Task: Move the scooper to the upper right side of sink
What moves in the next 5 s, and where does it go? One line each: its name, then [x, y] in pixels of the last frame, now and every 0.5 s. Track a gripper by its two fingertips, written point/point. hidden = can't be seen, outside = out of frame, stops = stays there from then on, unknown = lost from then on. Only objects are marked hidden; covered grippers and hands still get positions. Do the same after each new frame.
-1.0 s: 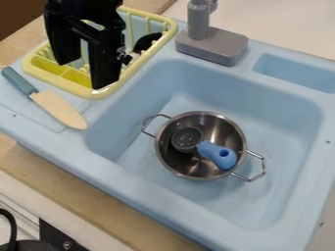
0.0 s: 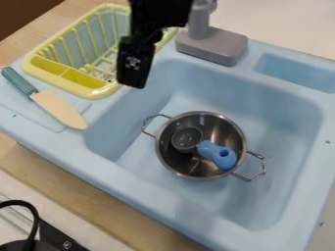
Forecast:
gray scooper with blue handle: [204, 148] [204, 148] [204, 148] [204, 148] [204, 148] [204, 148] [204, 148] [204, 148] [202, 149] [191, 145] [178, 121]
steel pan with two handles: [202, 146] [202, 146] [202, 146] [202, 146] [202, 146] [202, 146] [202, 146] [201, 146] [201, 146] [194, 147] [192, 147]
black robot gripper: [133, 85]/[148, 54] [158, 99]/[185, 68] [176, 118]/[206, 86] [191, 142]/[217, 108] [194, 158]/[220, 122] [196, 161]/[221, 125] [196, 164]/[220, 127] [200, 167]/[223, 134] [204, 164]/[215, 145] [194, 158]/[205, 139] [183, 134]/[193, 115]

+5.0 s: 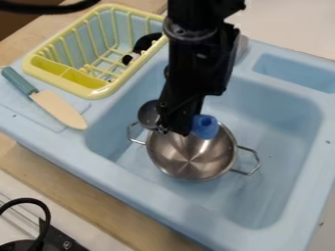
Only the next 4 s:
gray scooper with blue handle: [178, 121] [207, 105] [237, 106] [265, 131] [271, 138] [271, 140] stops
black robot gripper: [183, 134]/[193, 115] [210, 117]/[223, 101] [237, 117]/[252, 102] [265, 142]/[281, 127] [270, 150]/[286, 135] [263, 155]/[296, 135] [260, 152]/[306, 126] [248, 130]/[293, 101] [212, 125]/[246, 99]

